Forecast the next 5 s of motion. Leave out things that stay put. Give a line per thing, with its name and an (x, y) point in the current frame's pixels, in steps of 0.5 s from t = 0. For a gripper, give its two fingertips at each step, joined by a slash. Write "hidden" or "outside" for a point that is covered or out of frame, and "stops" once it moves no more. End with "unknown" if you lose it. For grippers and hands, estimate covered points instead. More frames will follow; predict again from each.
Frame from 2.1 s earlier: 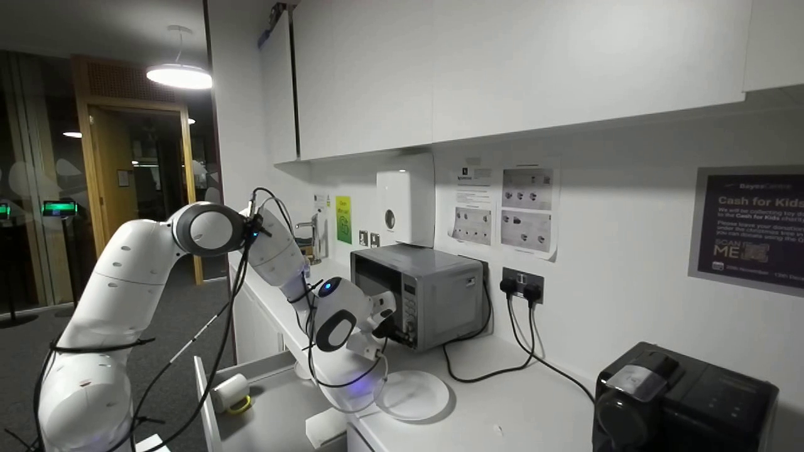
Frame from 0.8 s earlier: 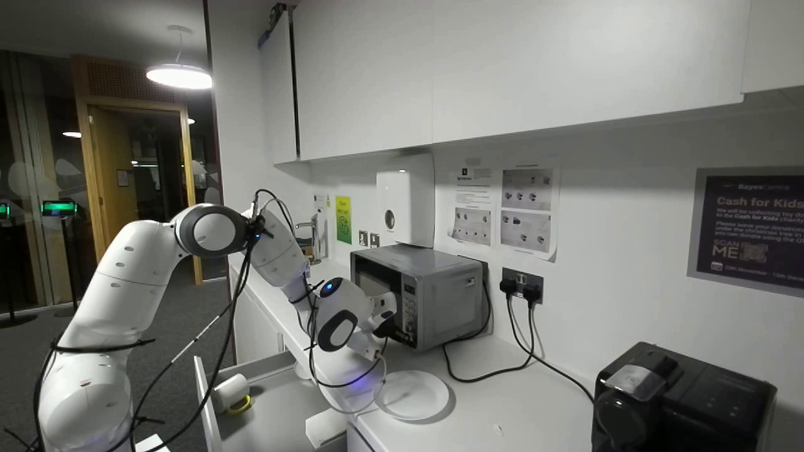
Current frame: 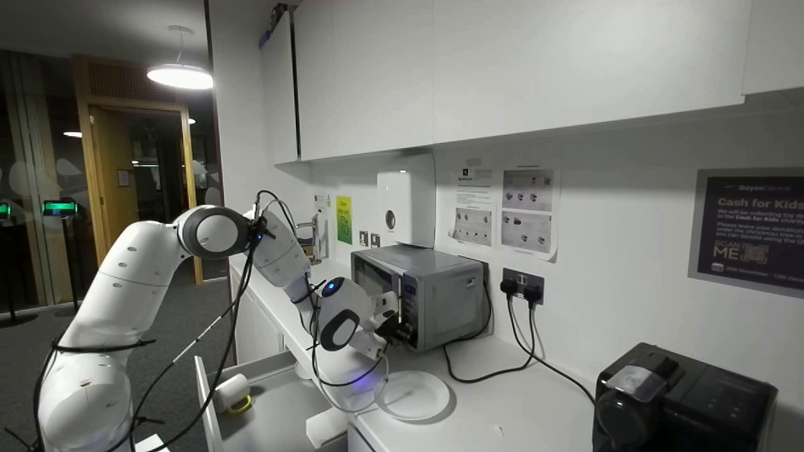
gripper: (413, 343)/(413, 343) (413, 343)/(413, 343) (412, 343)/(412, 343) (412, 342)/(411, 342) (407, 337)/(407, 337) (403, 337)/(403, 337) (399, 342)/(398, 342) (384, 334)/(384, 334) (372, 323)/(372, 323) (372, 299)/(372, 299) (373, 271)/(372, 271)

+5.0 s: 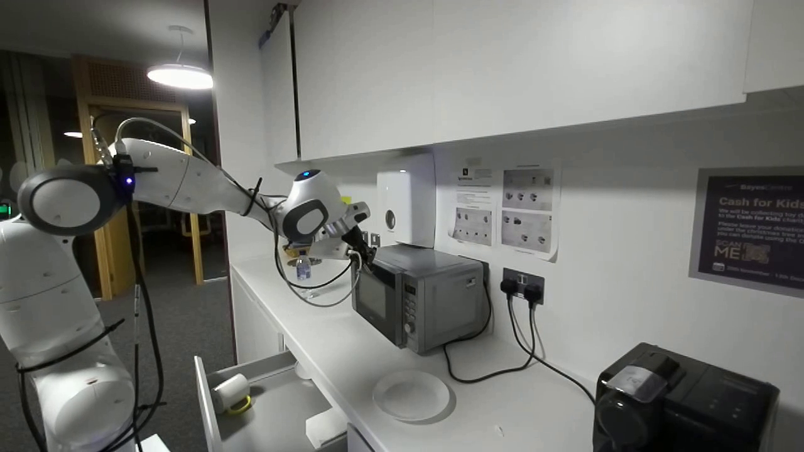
gripper: (373, 271)/(372, 271) (381, 259)/(380, 259) (389, 262)/(389, 262) (389, 261)/(389, 261) (389, 263)/(389, 263) (389, 265)/(389, 265) (390, 270)/(390, 270) (392, 272)/(392, 272) (391, 272)/(391, 272) (384, 286)/(384, 286) (376, 278)/(375, 278)

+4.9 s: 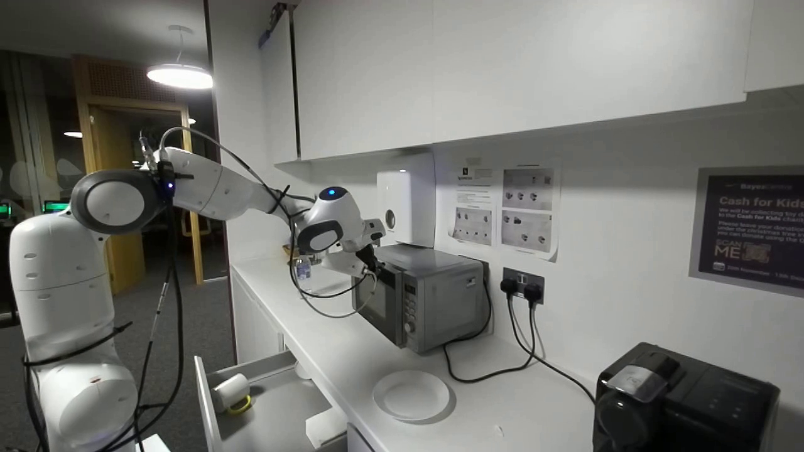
gripper: (376, 281)/(376, 281) (382, 255)/(382, 255) (386, 251)/(386, 251) (386, 251)/(386, 251) (386, 251)/(386, 251) (387, 256)/(386, 256) (389, 265)/(388, 265) stops

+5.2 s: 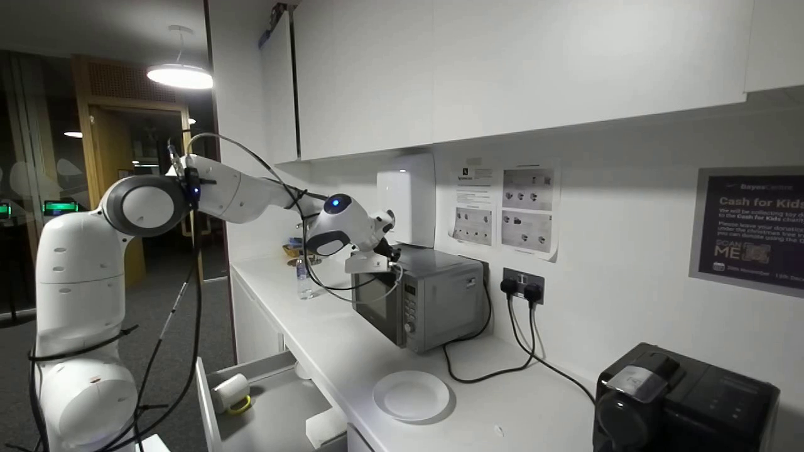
gripper: (395, 267)/(394, 267) (396, 266)/(396, 266) (399, 268)/(398, 268) (399, 268)/(399, 268) (399, 268)/(399, 268) (398, 272)/(398, 272) (393, 274)/(393, 274) (386, 272)/(385, 272) (380, 272)/(379, 272) (374, 272)/(374, 272) (372, 274)/(372, 274)

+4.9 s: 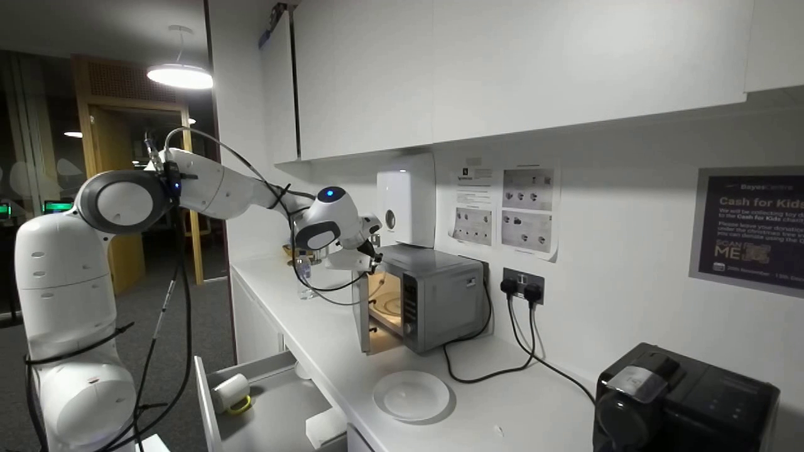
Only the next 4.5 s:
microwave door: (361, 299) (359, 299) (357, 299) (353, 299) (350, 300) (345, 300) (340, 300) (337, 299) (333, 299) (329, 298)
gripper: (372, 273)/(372, 273) (371, 276)/(370, 276) (367, 277)/(367, 277) (362, 278)/(362, 278) (357, 278)/(357, 278) (348, 279)/(347, 279) (341, 279)/(341, 279) (335, 279)/(334, 279) (330, 278)/(330, 278) (326, 278)/(326, 278)

